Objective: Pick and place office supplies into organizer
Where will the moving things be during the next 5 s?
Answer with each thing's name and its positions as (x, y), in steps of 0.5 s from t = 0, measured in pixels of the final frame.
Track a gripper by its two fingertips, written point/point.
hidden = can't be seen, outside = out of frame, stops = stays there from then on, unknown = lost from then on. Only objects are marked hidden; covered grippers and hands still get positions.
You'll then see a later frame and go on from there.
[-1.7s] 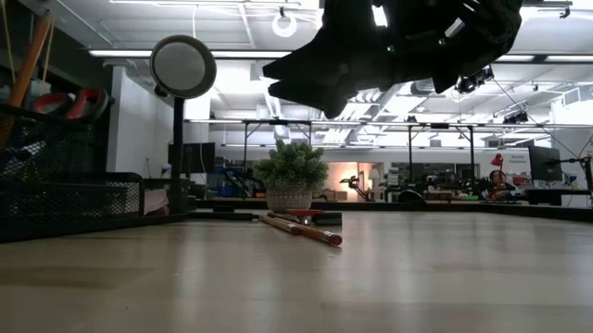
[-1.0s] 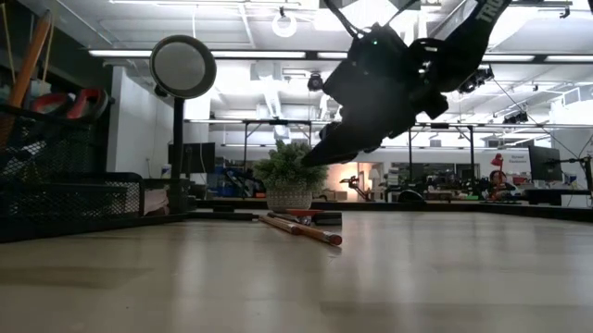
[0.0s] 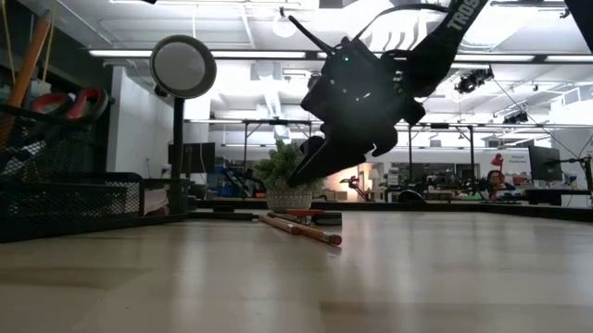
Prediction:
red eraser: (304, 213) (304, 213) (304, 213) (303, 211) (302, 208) (300, 204) (255, 191) (182, 171) (108, 150) (76, 146) (70, 151)
robot's right gripper: (296, 181)/(285, 186) (303, 206)/(293, 208) (303, 212)/(296, 213) (307, 217)/(301, 218) (308, 219)/(303, 220) (303, 214)/(300, 215) (263, 161)/(258, 162) (203, 86)/(198, 83) (108, 121)/(104, 114) (56, 152)/(51, 141) (63, 159)/(58, 147)

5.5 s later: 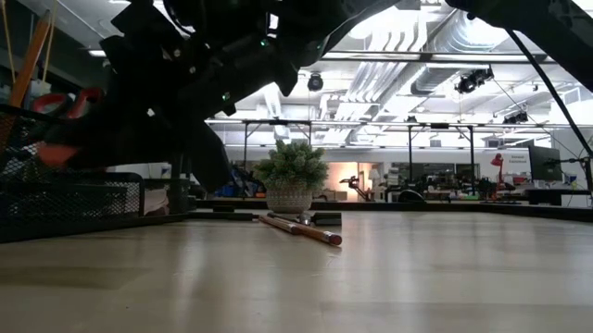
red eraser: (65, 156) (46, 226) stops
black pen: (221, 216) (221, 216) (221, 216) (221, 216) (221, 216) (221, 216) (222, 216) (223, 216) (224, 215) (226, 214) (227, 199)
robot's right gripper: (65, 162)/(58, 146) (88, 168)/(76, 144) (190, 191)/(175, 177) (224, 183)/(218, 178) (215, 207)/(215, 203) (227, 221)/(228, 217) (234, 221)/(234, 221) (241, 223)/(241, 222) (250, 231)/(250, 230) (250, 234)/(250, 234) (261, 190)/(261, 190)

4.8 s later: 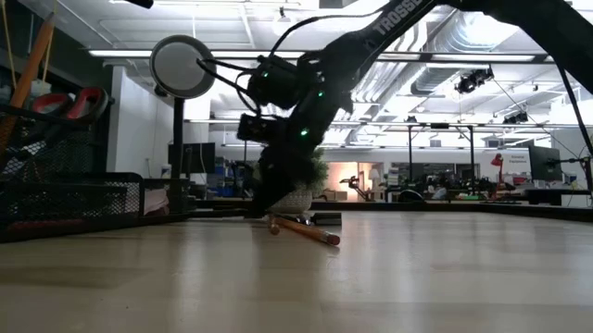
black pen: (227, 214) (227, 178) (211, 114) (174, 41) hidden hidden hidden hidden hidden hidden hidden
robot's left gripper: (152, 4)/outside (152, 4)/outside (147, 9)/(146, 2) (141, 13)/(140, 3) (143, 3)/outside (176, 14)/(176, 1) (178, 10)/(178, 7) outside outside (110, 19)/(110, 18) (113, 10)/(113, 9)
robot's right gripper: (254, 218)/(254, 218) (265, 179)/(265, 178) (252, 106)/(250, 104) (217, 30)/(215, 26) outside outside outside outside (240, 16)/(245, 9) outside outside

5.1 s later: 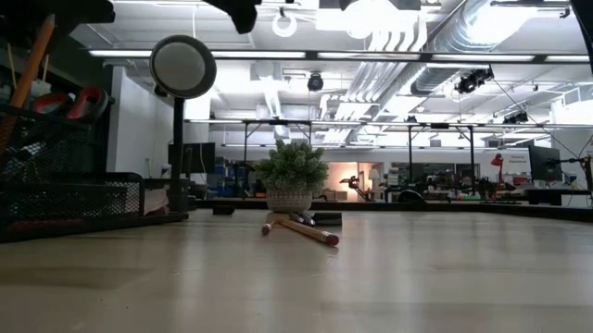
black pen: hidden hidden hidden (66, 21) (64, 23) (59, 17) (63, 13) (85, 39) (72, 59) (57, 73) (40, 85)
robot's left gripper: (113, 10)/(113, 9) (113, 9)/(113, 8) (113, 7)/(113, 6) (114, 2)/(114, 1) (113, 8)/(113, 7) (109, 5)/outside outside (83, 17)/(73, 5) (70, 31)/(62, 21) outside outside
robot's right gripper: outside outside outside outside outside outside outside outside (84, 13)/(86, 18) (72, 31)/(74, 36) (53, 13)/(56, 19)

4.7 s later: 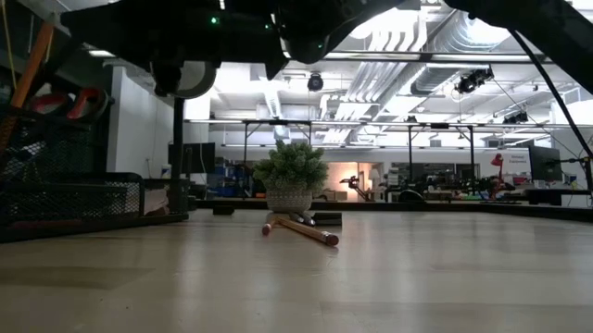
black pen: (49, 71) (31, 97) (14, 130) (20, 148) (23, 159) stops
orange pencil: (23, 84) (23, 84) (10, 52) (6, 37) (4, 28) stops
robot's left gripper: outside outside outside outside outside outside (123, 9)/(126, 4) (162, 29)/(171, 29) (232, 42)/(241, 40) (247, 88)/(253, 83) (248, 107)/(255, 103)
robot's right gripper: (63, 16)/(66, 22) (36, 41)/(40, 46) (15, 63)/(23, 73) (39, 28)/(50, 49) (192, 38)/(191, 52) (281, 114)/(276, 124) (316, 116)/(315, 123) (334, 153)/(335, 158) (331, 150)/(332, 154) (329, 149)/(332, 152) (330, 182)/(326, 185)

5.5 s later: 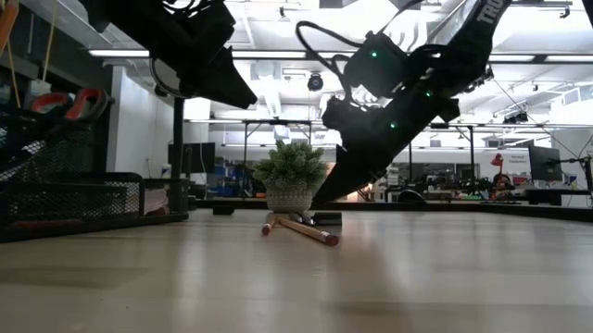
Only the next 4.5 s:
black binder clip: (326, 218) (326, 218) (326, 218) (325, 218) (326, 218) (328, 218) (330, 218) (337, 207) (345, 193) (291, 143)
robot's left gripper: (248, 106)/(255, 103) (248, 107)/(255, 103) (242, 113)/(248, 111) (226, 126)/(233, 127) (225, 126)/(232, 127) (225, 126)/(232, 127) (225, 126)/(232, 127) (225, 126)/(232, 127) (222, 126)/(229, 128) (208, 114)/(215, 115)
robot's right gripper: (314, 204)/(316, 205) (318, 207)/(327, 210) (329, 194)/(338, 194) (314, 221)/(325, 224) (322, 223)/(334, 225) (314, 201)/(326, 202) (323, 222)/(336, 223) (337, 241)/(339, 240) (350, 216)/(350, 216) (277, 150)/(277, 150)

